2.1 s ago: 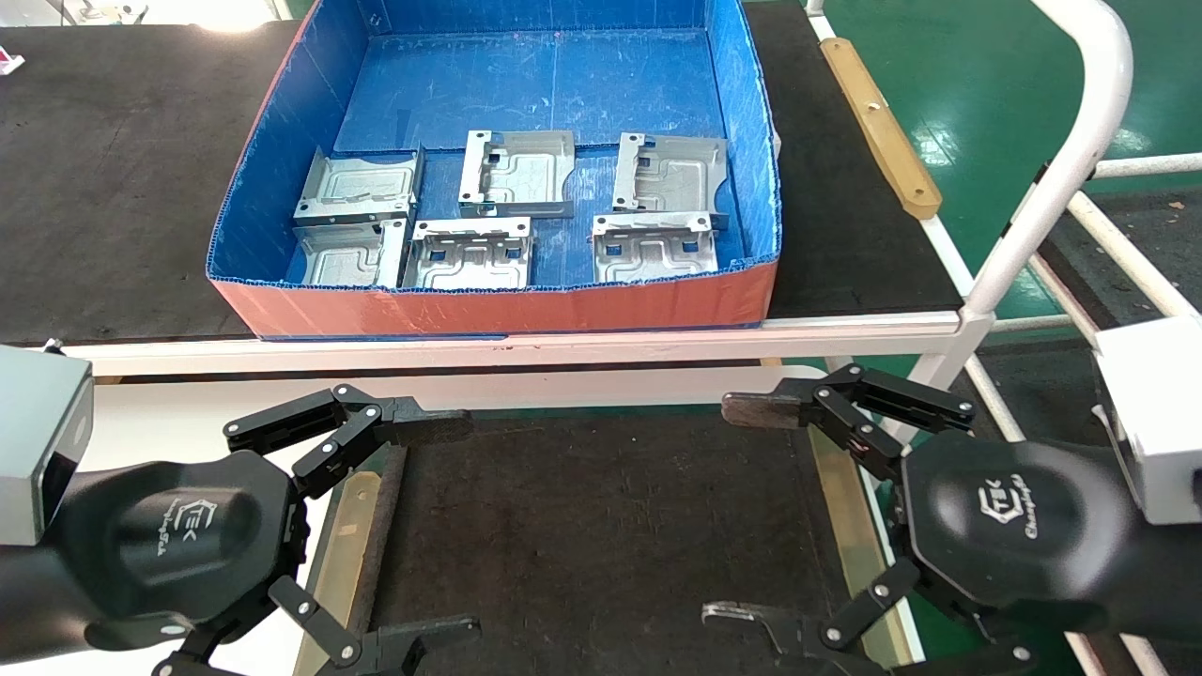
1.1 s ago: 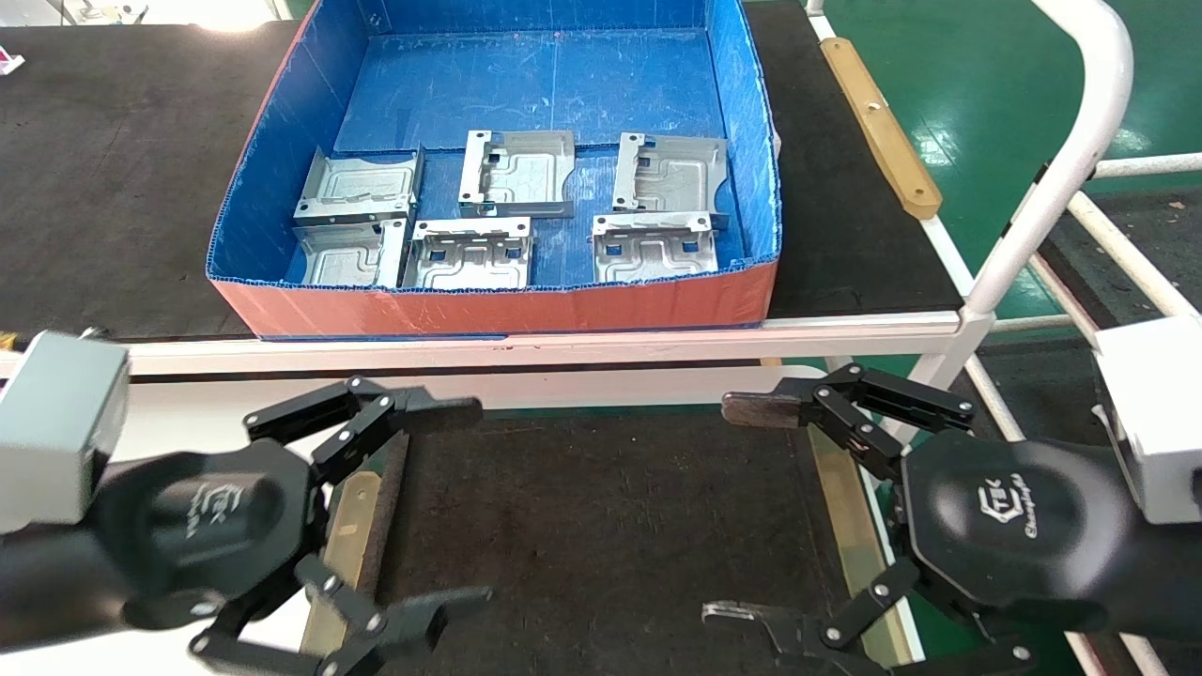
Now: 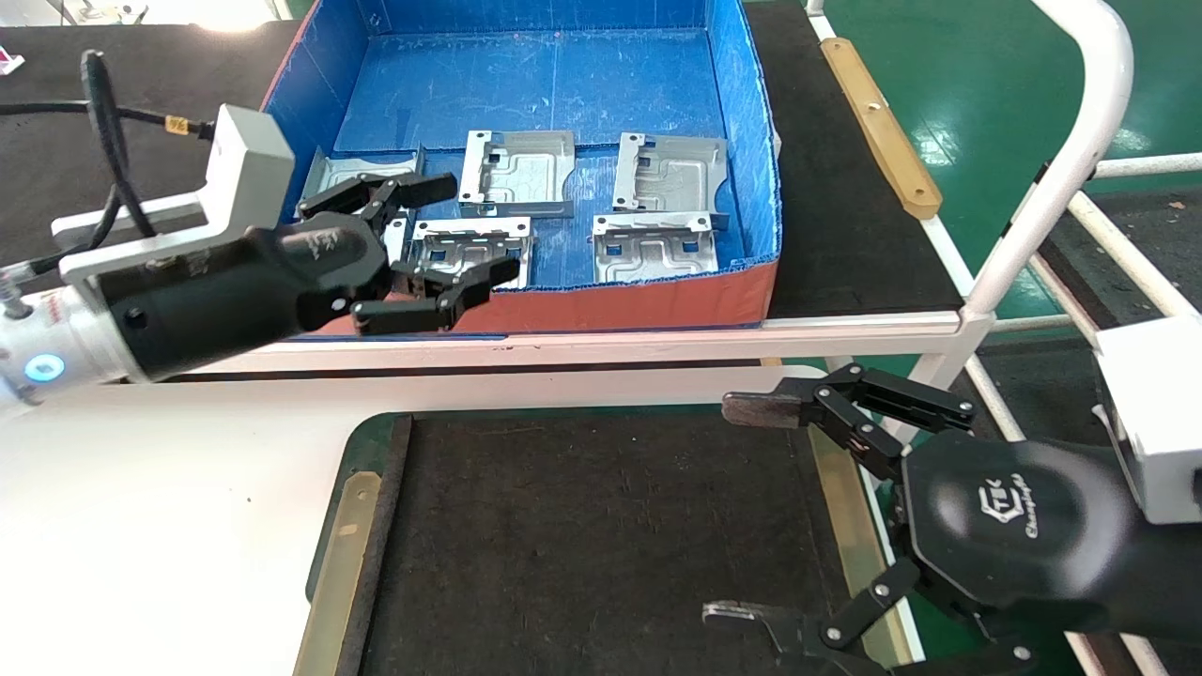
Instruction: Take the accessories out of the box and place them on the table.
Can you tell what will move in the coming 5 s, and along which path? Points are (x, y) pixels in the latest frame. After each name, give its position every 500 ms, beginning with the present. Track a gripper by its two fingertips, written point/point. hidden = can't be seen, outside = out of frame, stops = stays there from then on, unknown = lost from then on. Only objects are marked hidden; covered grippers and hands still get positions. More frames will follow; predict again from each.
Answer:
robot's left gripper: (496, 248)/(446, 181) (506, 214)/(453, 160) (511, 187)/(454, 137) (506, 169)/(449, 120) (499, 169)/(441, 126) (500, 165)/(441, 125) (498, 171)/(439, 133) (494, 175)/(436, 138) (494, 171)/(444, 139) (487, 161)/(460, 144) (479, 154)/(469, 147)
robot's right gripper: (763, 583)/(766, 428) (763, 583)/(766, 428) (763, 583)/(766, 428) (763, 583)/(766, 428) (763, 583)/(766, 428) (763, 583)/(766, 428) (763, 583)/(766, 428) (762, 582)/(766, 428) (754, 570)/(758, 436) (738, 536)/(742, 459) (733, 507)/(734, 484)

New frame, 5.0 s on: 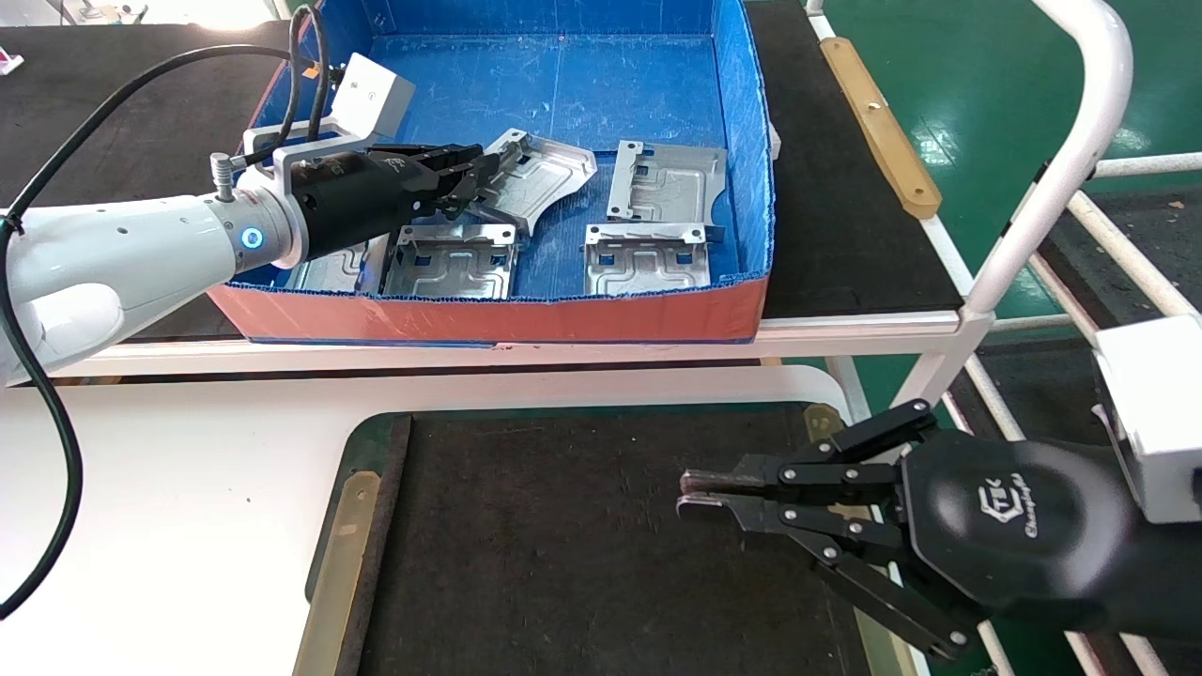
silver metal bracket: (532, 180) (526, 171) (520, 161) (476, 208) (451, 368) (448, 578) (521, 616) (584, 603) (621, 571) (662, 554) (704, 537)
robot's left gripper: (479, 154)/(469, 147) (475, 126)/(467, 120) (464, 114)/(456, 106) (429, 155)/(422, 145) (408, 306)/(404, 292) (434, 494)/(433, 478) (508, 545)/(506, 531) (557, 527)/(555, 515) (603, 524)/(602, 512) (649, 498)/(648, 486) (682, 484)/(680, 472)
robot's right gripper: (733, 507)/(734, 484) (733, 499)/(733, 491) (733, 499)/(733, 491) (733, 499)/(733, 491) (733, 511)/(735, 480) (742, 545)/(746, 452) (757, 574)/(761, 433) (763, 582)/(766, 428) stops

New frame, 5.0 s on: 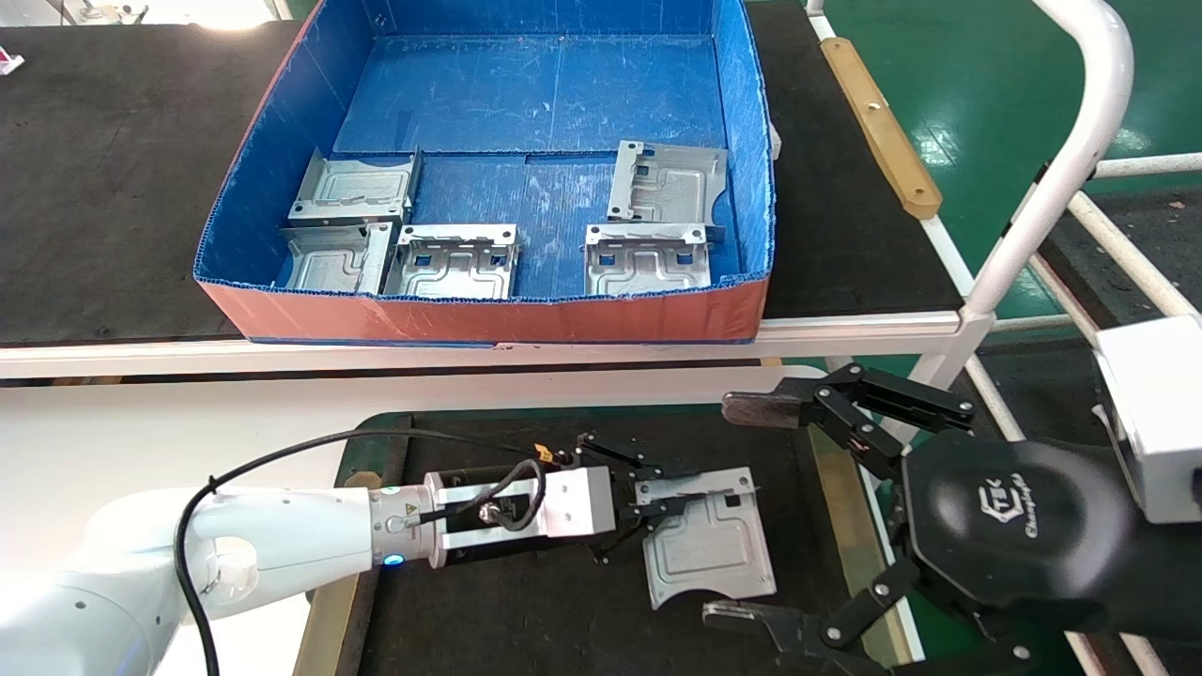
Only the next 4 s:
silver metal bracket: (704, 537) (730, 555) (746, 551) (749, 546) (735, 547) stops
robot's left gripper: (682, 484)/(680, 472) (706, 494)/(705, 482) (724, 491)/(723, 479) (729, 487)/(728, 475) (729, 495)/(725, 469) (723, 507)/(714, 449) (682, 479)/(659, 397) (619, 451)/(588, 358) (551, 457)/(522, 350)

